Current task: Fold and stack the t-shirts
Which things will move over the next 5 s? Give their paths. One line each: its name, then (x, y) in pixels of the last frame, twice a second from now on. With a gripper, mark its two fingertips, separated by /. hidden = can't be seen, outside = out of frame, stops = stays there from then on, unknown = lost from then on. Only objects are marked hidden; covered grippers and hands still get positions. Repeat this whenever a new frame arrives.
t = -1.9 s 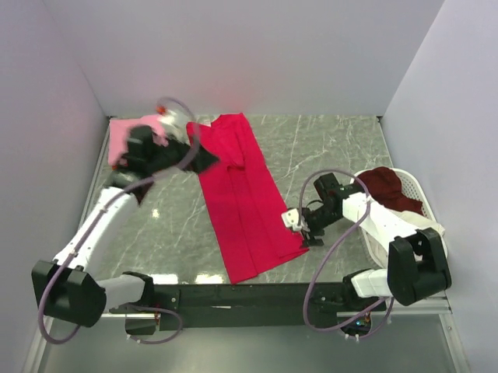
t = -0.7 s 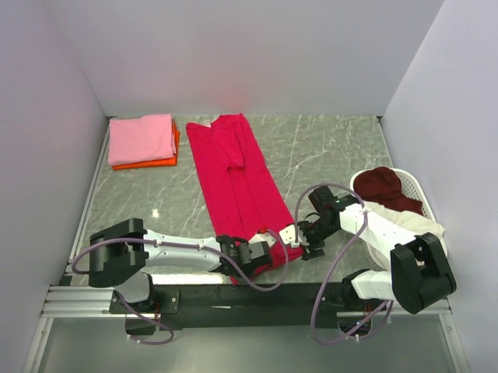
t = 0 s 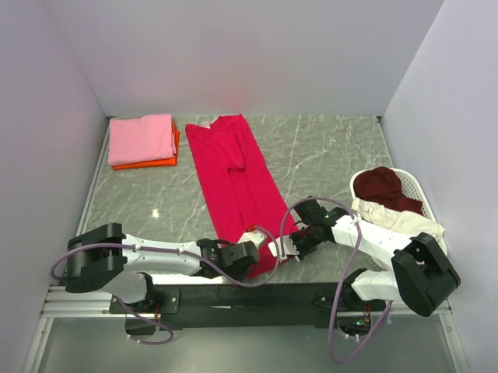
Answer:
red t-shirt: (242, 197) (239, 184) (236, 173) (234, 170) (233, 168) (233, 167) (233, 167) (233, 167) (233, 167) (232, 167) (237, 175)
robot's left gripper: (241, 273)/(244, 275) (227, 224)/(230, 225) (212, 188)/(214, 187) (207, 172)/(209, 172) (181, 146)/(199, 146) (212, 200)/(223, 217) (212, 201)/(222, 219) (202, 194)/(216, 214) (208, 196)/(221, 217) (206, 202)/(218, 223) (211, 205)/(214, 210)
robot's right gripper: (292, 252)/(292, 252) (276, 207)/(276, 207) (257, 167)/(257, 167) (253, 156)/(253, 156) (260, 157)/(265, 149) (281, 198)/(277, 183) (281, 208)/(276, 193) (276, 203)/(272, 188) (275, 204)/(271, 189) (274, 206)/(270, 192) (270, 193)/(270, 193)

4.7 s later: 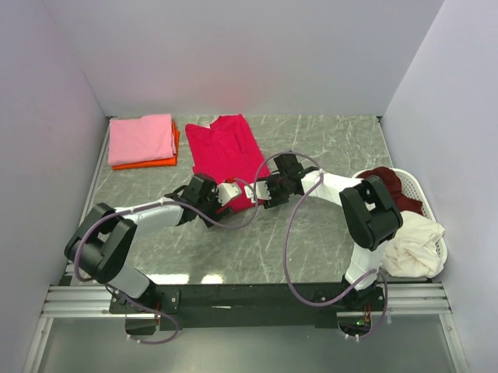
red t-shirt: (232, 166) (242, 183) (252, 200) (260, 211) (258, 198) (257, 190) (256, 183) (255, 181) (255, 181) (256, 182) (263, 187)
robot's left gripper: (207, 200)/(218, 217) (215, 213)/(215, 213) (236, 255)/(236, 255) (237, 261)/(237, 261) (231, 207)/(231, 207) (224, 171)/(224, 171) (218, 155)/(229, 168) (195, 144)/(214, 143) (209, 185)/(227, 177) (225, 173)/(233, 168) (235, 179)/(236, 178)
robot's right gripper: (271, 200)/(267, 187) (273, 199)/(273, 199) (298, 240)/(298, 240) (303, 253)/(303, 253) (291, 200)/(291, 200) (282, 163)/(282, 163) (277, 159)/(281, 149) (280, 147)/(289, 139) (282, 169)/(289, 162) (287, 167)/(293, 161) (291, 166)/(297, 160)

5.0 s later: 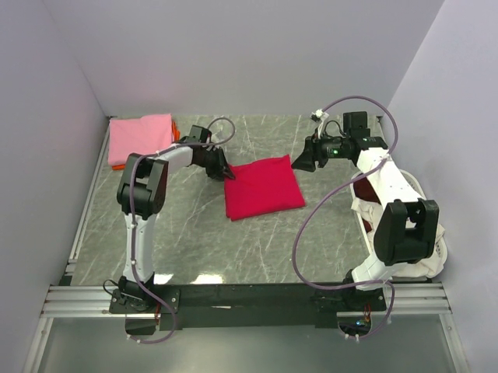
red t-shirt: (263, 187) (212, 171) (184, 154) (167, 138) (160, 128) (154, 121) (149, 125) (137, 136) stops
robot's left gripper: (233, 179)/(234, 178) (190, 147)/(192, 147) (168, 125)/(169, 125) (156, 104)/(157, 105) (151, 100)/(152, 100) (144, 91)/(146, 91) (134, 95)/(136, 96) (81, 118)/(106, 111) (101, 99)/(126, 89) (148, 136)/(155, 129) (160, 142)/(162, 139)
robot's right gripper: (291, 166)/(298, 160) (292, 166)/(298, 161) (293, 168)/(298, 162) (293, 168)/(298, 162) (294, 168)/(299, 162) (295, 167)/(300, 162) (296, 167)/(301, 161) (303, 165)/(308, 160) (306, 165)/(313, 158) (319, 167)/(329, 159) (318, 175)/(329, 167)

